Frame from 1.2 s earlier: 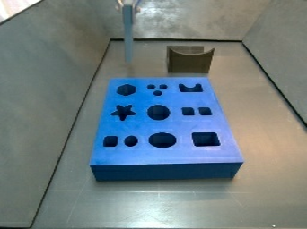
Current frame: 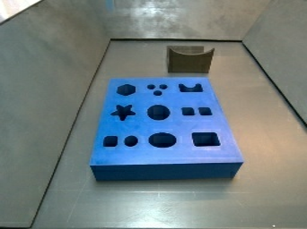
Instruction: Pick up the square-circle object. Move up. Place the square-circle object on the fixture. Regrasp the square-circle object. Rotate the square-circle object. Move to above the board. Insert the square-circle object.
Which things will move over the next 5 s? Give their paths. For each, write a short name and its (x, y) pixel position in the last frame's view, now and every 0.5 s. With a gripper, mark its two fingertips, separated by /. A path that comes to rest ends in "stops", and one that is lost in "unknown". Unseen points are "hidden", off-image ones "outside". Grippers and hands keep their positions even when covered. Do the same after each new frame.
light blue square-circle peg: (109, 3) (108, 0) (119, 4) (139, 10) (139, 14) (136, 22) (132, 32) (131, 38) (128, 49) (119, 76) (112, 97)
gripper: outside outside outside outside outside outside (142, 15)/(121, 9) (133, 26)/(123, 17) (123, 52)/(123, 40) (104, 86)/(108, 70) (107, 95)/(110, 80)

